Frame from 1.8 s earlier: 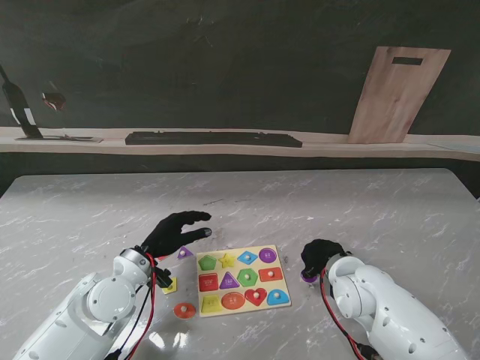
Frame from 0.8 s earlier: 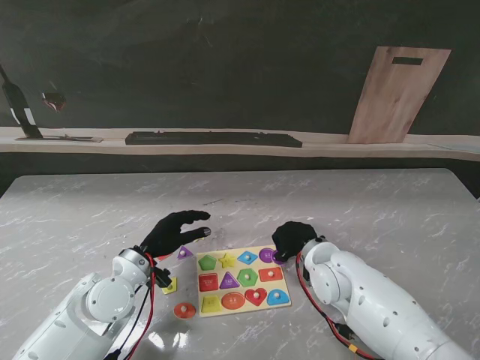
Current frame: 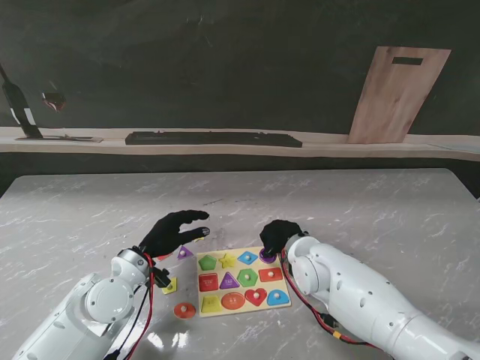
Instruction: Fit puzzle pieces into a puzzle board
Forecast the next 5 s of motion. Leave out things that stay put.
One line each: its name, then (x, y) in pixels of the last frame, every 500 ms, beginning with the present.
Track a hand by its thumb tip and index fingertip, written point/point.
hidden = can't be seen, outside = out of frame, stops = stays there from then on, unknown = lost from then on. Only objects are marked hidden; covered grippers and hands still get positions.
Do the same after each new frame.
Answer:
left hand: (208, 231)/(209, 215) (208, 231)/(209, 215) (208, 231)/(208, 215) (208, 231)/(208, 215) (208, 231)/(208, 215) (207, 232)/(207, 215) (207, 235)/(206, 215) (209, 241)/(206, 215) (196, 239)/(198, 217) (194, 233)/(196, 220) (197, 235)/(199, 223)
right hand: (265, 254)/(267, 247) (262, 254)/(266, 247) (260, 254)/(267, 244) (259, 245)/(270, 235) (255, 236)/(267, 227) (253, 245)/(253, 220) (252, 254)/(242, 213) (253, 249)/(244, 210) (253, 245)/(247, 211) (253, 242)/(249, 210) (254, 240)/(251, 210)

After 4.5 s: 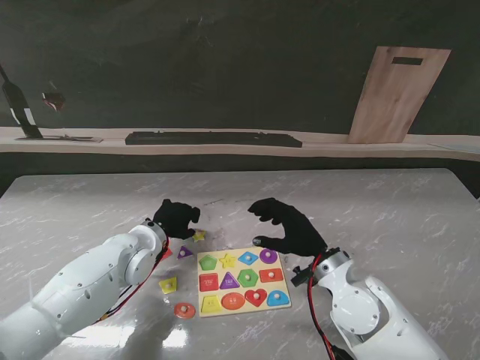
yellow star puzzle piece: (199, 236) (199, 236) (199, 236) (199, 235) (200, 234) (203, 235) (215, 242) (226, 254) (228, 261) stops
left hand: (193, 232)/(196, 220) (197, 235)/(200, 224) (198, 237)/(200, 226) (198, 236)/(201, 228) (199, 235)/(201, 228) (202, 235)/(204, 228) (212, 241)/(215, 234) (223, 253)/(226, 246) (227, 260)/(230, 253) stops

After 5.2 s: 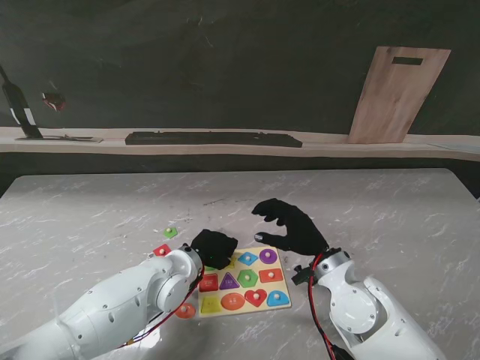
left hand: (228, 263)/(231, 254) (231, 266)/(233, 252) (233, 266)/(233, 248) (232, 261)/(230, 243) (200, 259)/(201, 243) (185, 259)/(187, 245) (182, 257)/(185, 246) stops

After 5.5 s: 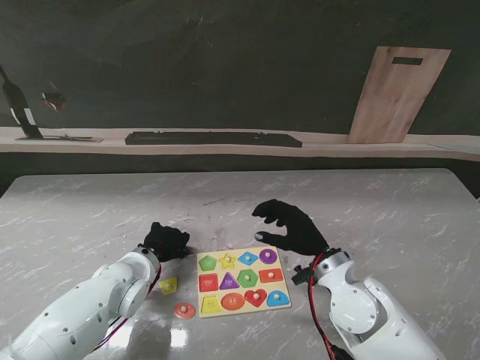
purple triangle puzzle piece: (184, 253) (184, 252) (183, 251) (189, 254) (210, 266) (225, 276) (229, 281) stops
left hand: (185, 254)/(185, 247) (186, 254)/(187, 246) (185, 253)/(186, 246) (190, 256)/(192, 249) (210, 267)/(212, 260) (224, 278)/(226, 270) (228, 284)/(231, 275) (229, 285)/(232, 277) (229, 285)/(233, 275) (231, 282)/(232, 269) (229, 273)/(228, 258)

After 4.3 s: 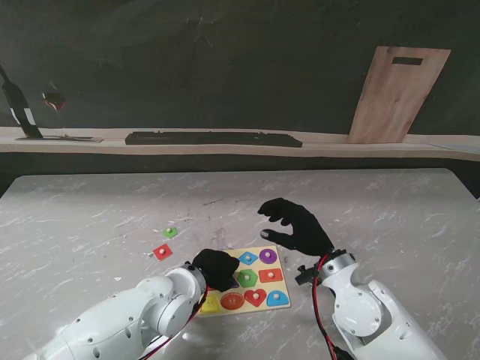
left hand: (231, 285)/(233, 273) (230, 277)/(230, 262) (229, 268)/(226, 251) (219, 257)/(215, 239) (197, 241)/(193, 225) (175, 225)/(171, 212) (174, 228)/(169, 218) (173, 231)/(169, 223) (173, 231)/(169, 224) (172, 231)/(169, 225) (174, 234)/(172, 227)

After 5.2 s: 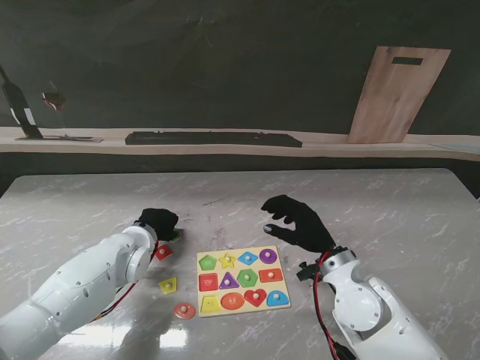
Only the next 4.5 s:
green pentagon puzzle piece: (173, 236) (188, 247) (207, 262) (208, 264) (207, 262) (207, 262) (208, 263) stops
left hand: (175, 235)/(174, 227) (189, 247)/(191, 239) (205, 263)/(208, 254) (208, 266)/(211, 257) (207, 264)/(210, 256) (207, 263)/(210, 255) (209, 264)/(211, 256) stops

